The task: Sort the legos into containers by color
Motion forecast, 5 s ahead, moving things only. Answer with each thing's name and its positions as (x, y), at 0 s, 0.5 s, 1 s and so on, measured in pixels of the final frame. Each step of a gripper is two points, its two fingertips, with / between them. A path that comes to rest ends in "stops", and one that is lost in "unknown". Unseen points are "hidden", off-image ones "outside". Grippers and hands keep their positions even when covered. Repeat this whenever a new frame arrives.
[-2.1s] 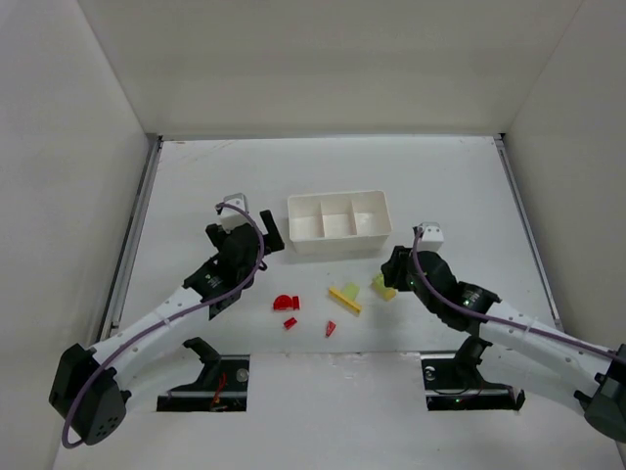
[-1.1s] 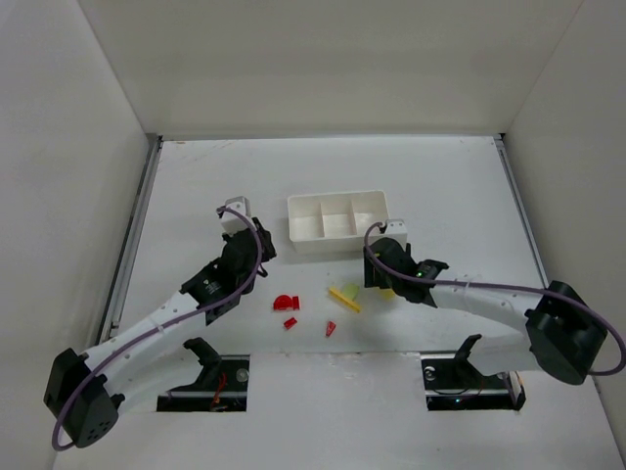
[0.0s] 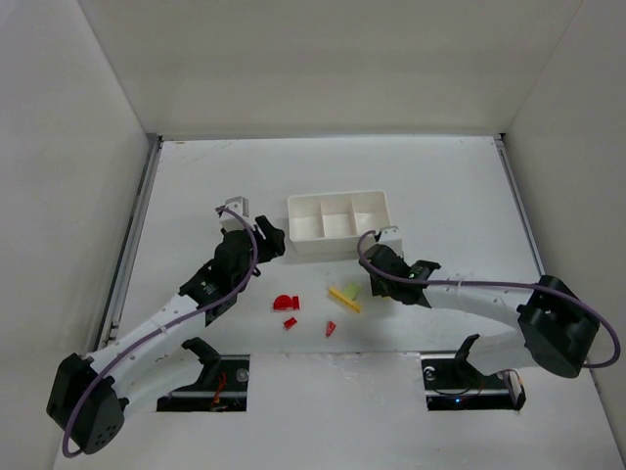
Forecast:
small yellow brick: (385, 292) (369, 250) (334, 222) (329, 219) (327, 217) (327, 217) (327, 218) (325, 218) (326, 219) (329, 218) (333, 215)
light green brick: hidden (373, 242) (343, 216) (338, 215) (336, 216) (336, 217) (341, 218) (352, 216) (363, 207) (370, 211) (374, 231)
robot's left gripper: (263, 235)/(281, 231) (285, 231)/(300, 229) (316, 222)/(325, 223) (321, 224)/(330, 225) (324, 224)/(332, 225) (324, 224)/(330, 224) (326, 226)/(331, 226) (322, 222)/(327, 222) (322, 227)/(329, 226) (324, 230)/(332, 230) (331, 218)/(341, 218)
robot's right gripper: (378, 283)/(390, 280) (370, 243)/(381, 243) (339, 215)/(342, 219) (337, 216)/(337, 222) (334, 218)/(333, 225) (335, 217)/(333, 224) (337, 219)/(337, 225) (347, 215)/(347, 221) (363, 199)/(371, 202) (368, 211)/(380, 213) (376, 204)/(392, 207)

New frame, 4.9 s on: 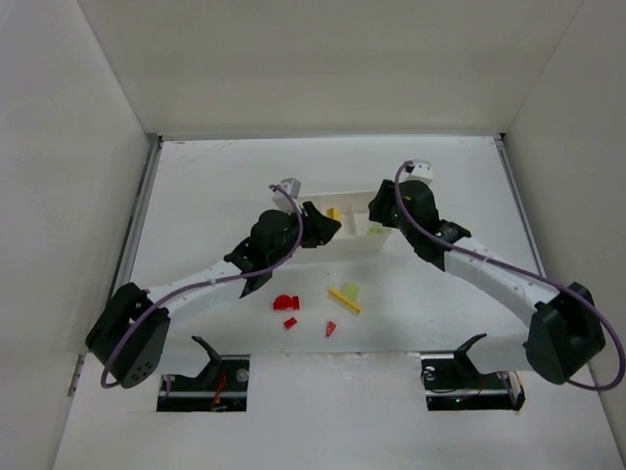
small yellow brick: (333, 215) hidden (335, 231) stops
long yellow plate: (344, 300) (344, 300) (344, 300) (344, 300) (344, 300) (345, 301) (345, 300) (339, 293) (336, 276) stops
light green brick: (348, 294) (348, 294) (348, 294) (348, 294) (348, 294) (348, 294) hidden hidden hidden (343, 274) (341, 273)
light green brick: (352, 288) (352, 288) (352, 288) hidden hidden hidden hidden hidden hidden (350, 272) (347, 271)
robot's left gripper: (329, 223)/(339, 222) (333, 220)/(346, 221) (323, 207)/(348, 209) (297, 224)/(320, 224) (285, 228)/(308, 228) (283, 235)/(303, 235) (305, 276)/(312, 278) (300, 280)/(307, 281) (298, 284)/(311, 285) (309, 282)/(321, 284) (315, 284)/(329, 286)
robot's right gripper: (372, 204)/(388, 206) (381, 233)/(400, 235) (362, 264)/(378, 265) (345, 285)/(368, 286) (339, 285)/(359, 288) (345, 285)/(363, 288) (348, 295)/(356, 297) (338, 295)/(346, 297) (331, 267)/(343, 273) (352, 259)/(366, 263) (343, 268)/(355, 272)

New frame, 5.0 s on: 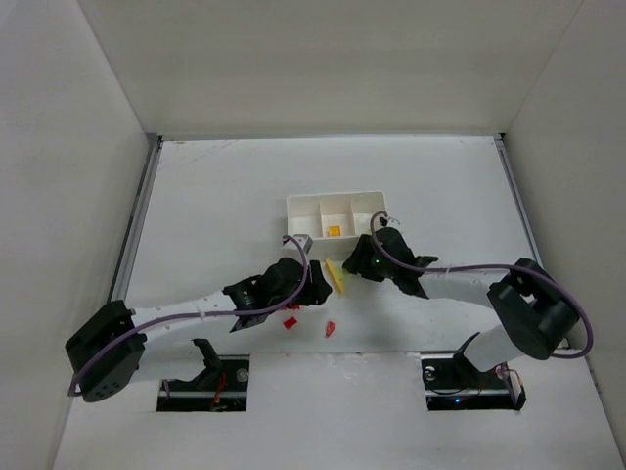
long yellow plate: (335, 276) (335, 276) (335, 276) (335, 275) (334, 274) (332, 275) (332, 276) (332, 272) (327, 269) (325, 282) (326, 287)
robot's left gripper: (316, 286)/(330, 288) (306, 275)/(320, 276) (303, 264)/(311, 264) (299, 258)/(307, 258) (297, 261)/(307, 261) (299, 264)/(310, 264) (298, 263)/(308, 262) (294, 262)/(304, 261) (298, 265)/(316, 264) (306, 267)/(320, 265) (314, 283)/(327, 282)
robot's right gripper: (344, 265)/(357, 269) (342, 274)/(354, 278) (344, 281)/(344, 281) (338, 288)/(338, 288) (327, 285)/(342, 286) (342, 284)/(364, 277) (335, 284)/(353, 274) (335, 281)/(346, 274) (329, 273)/(338, 266) (330, 294)/(337, 285) (330, 297)/(336, 289)

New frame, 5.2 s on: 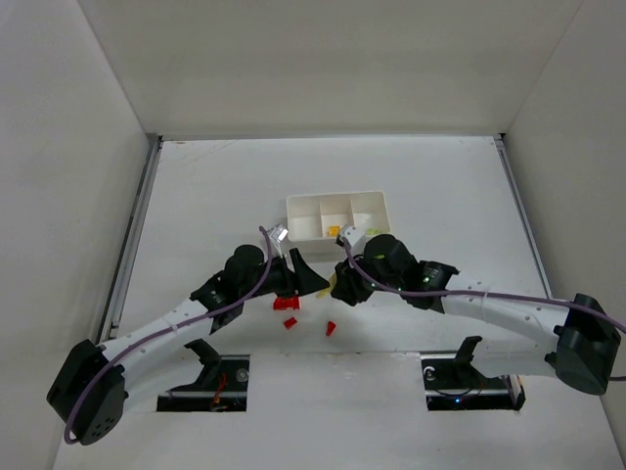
long yellow plate: (328, 286) (327, 283) (327, 280) (325, 276) (324, 268) (327, 242) (333, 223) stops
light green brick: (335, 283) (334, 280) (334, 277) (332, 275) (331, 274) (336, 278) (344, 278) (346, 280) (340, 282) (328, 286) (321, 292)
robot's left gripper: (315, 285)/(328, 283) (320, 287)/(332, 286) (324, 285)/(331, 283) (321, 279)/(328, 278) (316, 269)/(322, 268) (315, 255)/(322, 253) (324, 224)/(333, 222) (323, 224)/(346, 219) (309, 239)/(325, 238) (310, 283)/(323, 275) (320, 289)/(328, 281)
robot's right gripper: (332, 293)/(339, 285) (331, 291)/(338, 284) (329, 289)/(336, 282) (328, 285)/(335, 278) (327, 284)/(334, 277) (331, 284)/(339, 277) (342, 287)/(350, 280) (345, 285)/(353, 279) (338, 288)/(345, 282) (324, 298)/(329, 291) (320, 300)/(324, 293)

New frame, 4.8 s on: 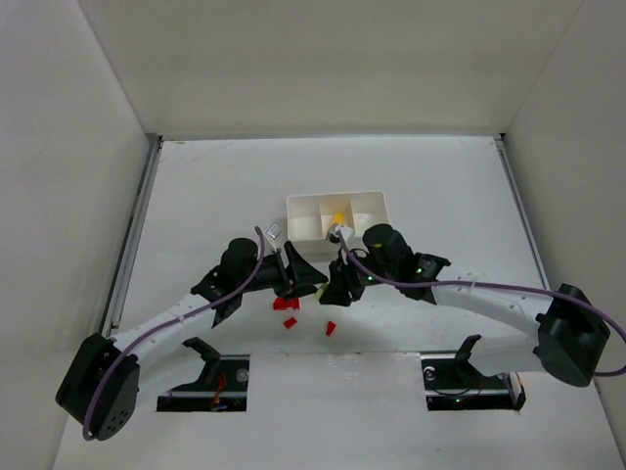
light green brick: (322, 291) (320, 294) (321, 294) hidden hidden (326, 256) (339, 247) (349, 246) stops
light green brick: hidden hidden hidden hidden hidden (334, 257) (346, 247) (355, 246) (357, 246) stops
robot's left gripper: (317, 288)/(327, 279) (323, 293)/(330, 286) (326, 294)/(332, 288) (329, 287)/(333, 281) (327, 278)/(331, 272) (321, 258)/(325, 252) (337, 248)/(340, 243) (343, 246)/(345, 241) stops
robot's right gripper: (320, 300)/(324, 293) (321, 299)/(326, 292) (324, 299)/(329, 290) (322, 292)/(330, 281) (324, 282)/(342, 259) (354, 252)/(362, 249) (353, 246)/(365, 251) (361, 239)/(366, 246) (359, 237)/(361, 243) stops

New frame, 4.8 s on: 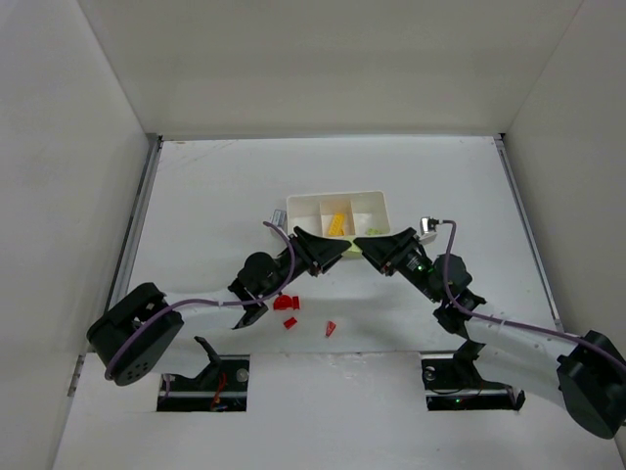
light green brick: (350, 246) (346, 248) (339, 243) (332, 246) hidden hidden hidden (368, 212) stops
light green brick: (357, 247) (367, 248) (377, 227) (374, 212) (363, 226) stops
robot's left gripper: (348, 246)/(349, 242) (346, 247)/(347, 243) (338, 244)/(340, 240) (328, 250)/(333, 247) (325, 239)/(332, 237) (354, 212)/(363, 211) (364, 211)/(379, 212) (344, 199)/(359, 200) (262, 249)/(277, 245) (261, 256)/(266, 255) (274, 261)/(281, 260)
robot's right gripper: (355, 239)/(356, 243) (366, 240)/(366, 244) (380, 221)/(382, 226) (373, 200)/(380, 204) (368, 197)/(384, 204) (403, 208)/(416, 213) (413, 222)/(425, 227) (374, 254)/(378, 254) (321, 324)/(340, 312) (324, 329)/(341, 321) (326, 328)/(337, 323)

